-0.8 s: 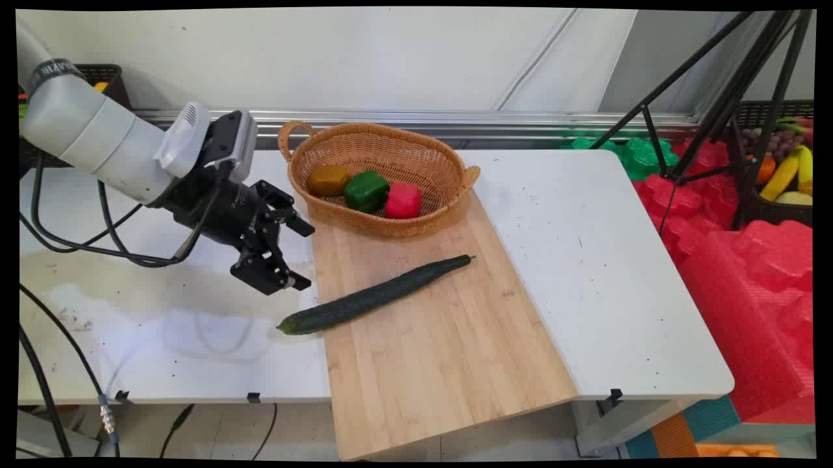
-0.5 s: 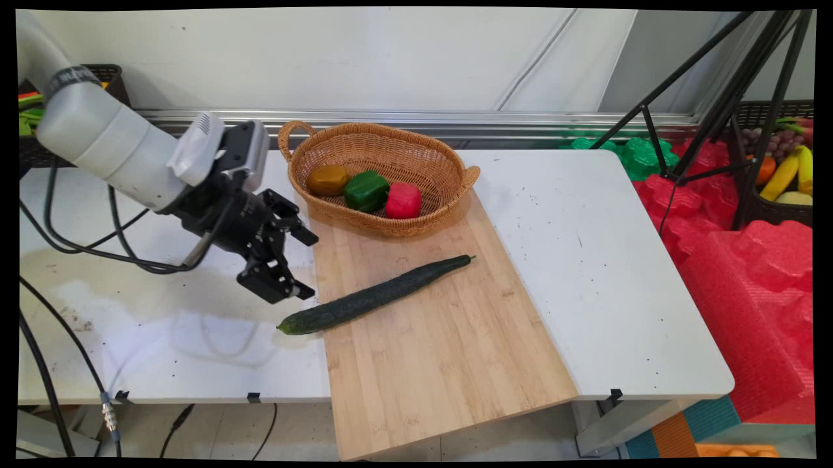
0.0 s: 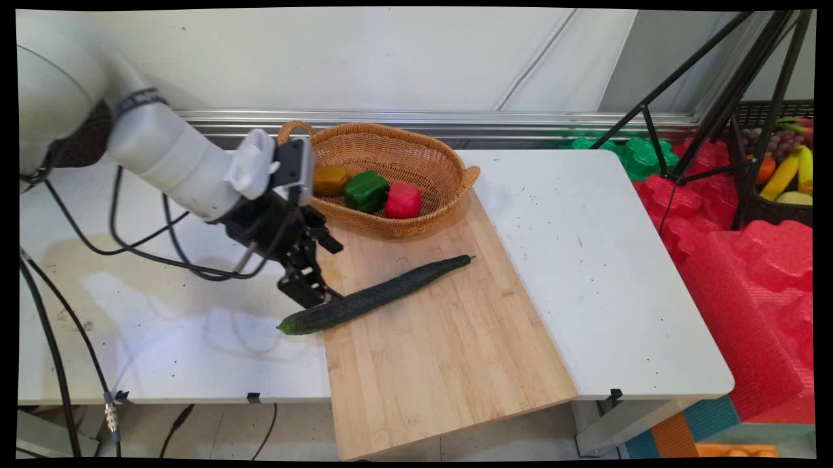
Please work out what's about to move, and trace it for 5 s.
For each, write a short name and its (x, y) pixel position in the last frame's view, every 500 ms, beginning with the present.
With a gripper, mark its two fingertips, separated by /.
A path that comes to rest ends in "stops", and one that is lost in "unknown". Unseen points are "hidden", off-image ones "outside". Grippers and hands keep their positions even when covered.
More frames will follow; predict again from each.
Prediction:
dark green cucumber: (372, 298) (372, 298) (372, 298) (372, 295) (374, 266) (380, 182) (383, 116) (376, 99) (370, 89) (370, 116) (367, 131)
black robot gripper: (341, 248)/(328, 300) (361, 259)/(359, 308) (369, 272)/(370, 312) (373, 280)/(376, 309) (373, 255)/(373, 275) (377, 172)/(377, 191) (378, 106)/(379, 125) (369, 90)/(374, 110) (362, 81)/(370, 102) (365, 110)/(372, 131) (363, 124)/(368, 146)

